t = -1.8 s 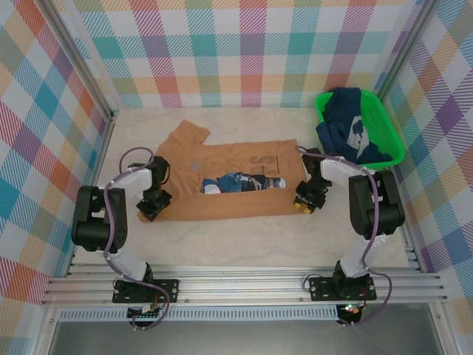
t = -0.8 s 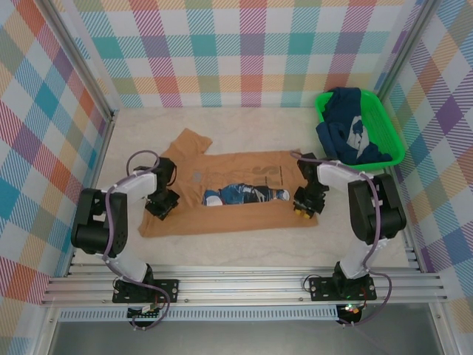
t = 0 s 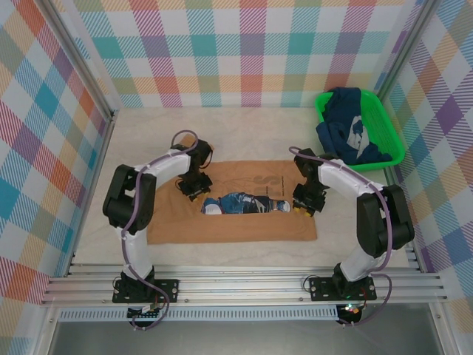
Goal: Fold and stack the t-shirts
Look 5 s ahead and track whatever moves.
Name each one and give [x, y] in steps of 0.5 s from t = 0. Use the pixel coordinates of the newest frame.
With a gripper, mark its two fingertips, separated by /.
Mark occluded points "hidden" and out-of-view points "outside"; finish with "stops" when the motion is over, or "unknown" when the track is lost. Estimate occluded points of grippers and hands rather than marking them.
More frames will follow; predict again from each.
robot's left gripper: [197, 199]/[203, 196] [204, 196]/[208, 194] [197, 183]/[206, 178] [171, 142]/[177, 136] [177, 128]/[182, 122] [178, 127]/[184, 121] [183, 132]/[190, 128] [186, 135]/[189, 133] [187, 135]/[187, 135] [178, 128]/[178, 128] [156, 158]/[156, 158]
robot's right gripper: [300, 211]/[305, 214] [300, 211]/[305, 214] [298, 202]/[304, 205] [297, 162]/[304, 165] [300, 158]/[306, 160] [298, 156]/[303, 159] [300, 159]/[300, 159] [300, 161]/[300, 161] [300, 161]/[300, 161] [300, 158]/[300, 158] [306, 167]/[306, 167]

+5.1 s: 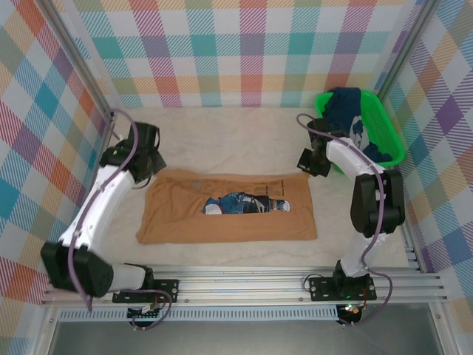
robot's left gripper: [150, 166]/[150, 166] [140, 211]/[140, 211] [144, 203]/[144, 203] [156, 129]/[156, 129] [149, 167]/[149, 167] [144, 205]/[144, 205] [143, 211]/[143, 211] [144, 219]/[144, 218] [146, 225]/[146, 225] [145, 227]/[146, 227] [158, 210]/[166, 204]
robot's right gripper: [308, 172]/[308, 172] [311, 199]/[311, 199] [311, 195]/[311, 195] [303, 155]/[303, 155] [306, 178]/[306, 178] [309, 193]/[309, 193] [310, 194]/[310, 194] [312, 198]/[312, 198] [312, 199]/[312, 199] [310, 199]/[314, 201] [299, 188]/[303, 189]

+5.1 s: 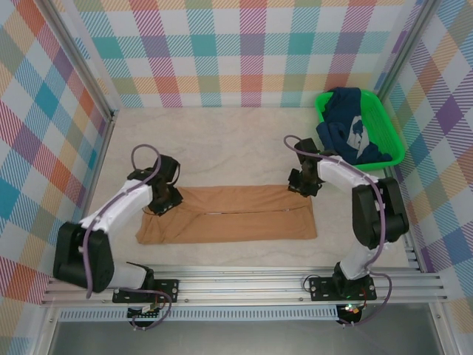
robot's left gripper: [165, 209]/[174, 204] [155, 206]/[160, 203] [151, 212]/[157, 208] [156, 212]/[159, 211] [155, 207]/[156, 207] [152, 204]/[153, 204] [151, 200]/[152, 200] [151, 199]/[151, 199] [146, 196]/[155, 191] [175, 203]/[182, 200] [181, 203]/[181, 203]
robot's right gripper: [293, 191]/[297, 192] [289, 193]/[293, 195] stops

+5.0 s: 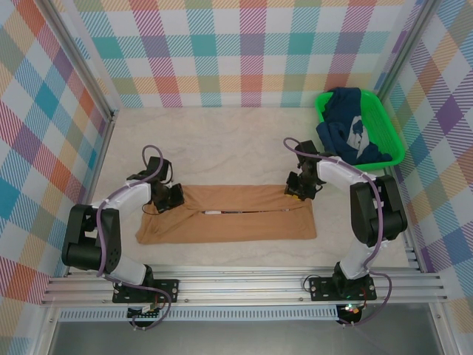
orange-brown t-shirt: [227, 214] [227, 214] [227, 214] [227, 214] [227, 214] [227, 214] [227, 214] [229, 211] [242, 195] [255, 185] [252, 183]
robot's left gripper: [181, 203]/[181, 203] [181, 211]/[181, 211] [185, 229]/[185, 229] [188, 232]/[188, 232] [186, 225]/[194, 217] [180, 228]/[184, 224] [180, 228]/[183, 225] [175, 230]/[177, 226] [199, 170]/[202, 167] [230, 143]/[233, 140] [233, 133]/[235, 130]
robot's right gripper: [288, 195]/[292, 197] [288, 195]/[293, 197] [288, 195]/[292, 197] [288, 195]/[292, 197] [288, 195]/[292, 197] [288, 195]/[292, 197] [289, 194]/[293, 196] [298, 199]/[300, 200] [295, 215]/[299, 217] [277, 237]/[281, 239] [254, 231]/[259, 236]

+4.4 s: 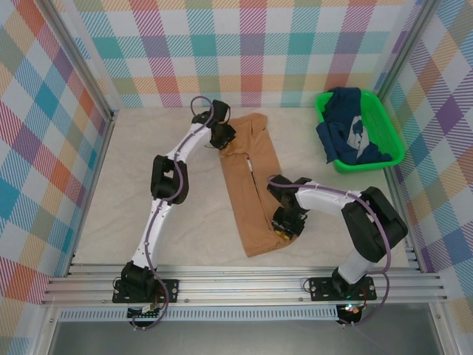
orange-brown t-shirt: [256, 186] [252, 184] [249, 182] [245, 180] [245, 180] [245, 180] [247, 183] [247, 182] [247, 171] [246, 162] [246, 160]
robot's left gripper: [228, 143]/[231, 140] [235, 134]/[237, 132] [216, 130]/[223, 123] [203, 230]/[214, 225] [212, 245]/[221, 240] [214, 250]/[222, 245] [217, 248]/[217, 248] [216, 239]/[216, 239] [216, 193]/[216, 193] [218, 165]/[218, 165] [211, 169]/[216, 165]
robot's right gripper: [281, 235]/[285, 237] [257, 235]/[260, 239] [267, 211]/[276, 218] [271, 234]/[282, 238] [274, 238]/[276, 239] [275, 240]/[276, 240] [276, 245]/[276, 245] [271, 245]/[271, 245] [270, 201]/[270, 201] [267, 168]/[267, 168] [270, 164]/[278, 170]

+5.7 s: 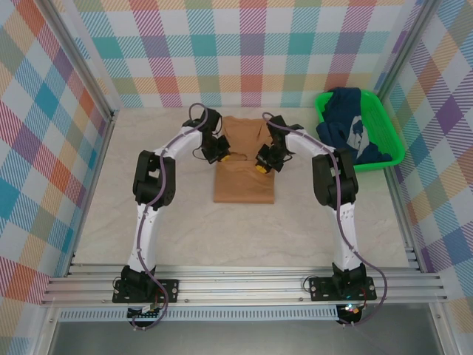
orange-brown t-shirt: [246, 160] [247, 160] [248, 160] [249, 162] [251, 170] [253, 179] [251, 216] [252, 210] [251, 206] [250, 201] [249, 197]
robot's left gripper: [226, 157]/[226, 157] [205, 186]/[214, 179] [216, 205]/[226, 195] [218, 203]/[228, 193] [222, 198]/[225, 195] [225, 211]/[225, 211] [222, 232]/[222, 232] [221, 209]/[221, 209] [223, 193]/[223, 192] [222, 174]/[228, 166] [213, 175]/[221, 168]
robot's right gripper: [259, 169]/[260, 169] [269, 176]/[279, 184] [271, 199]/[280, 206] [274, 197]/[274, 197] [274, 202]/[274, 202] [278, 218]/[278, 218] [287, 242]/[287, 242] [284, 207]/[284, 207] [278, 188]/[278, 188] [272, 166]/[278, 173] [274, 177]/[278, 180]

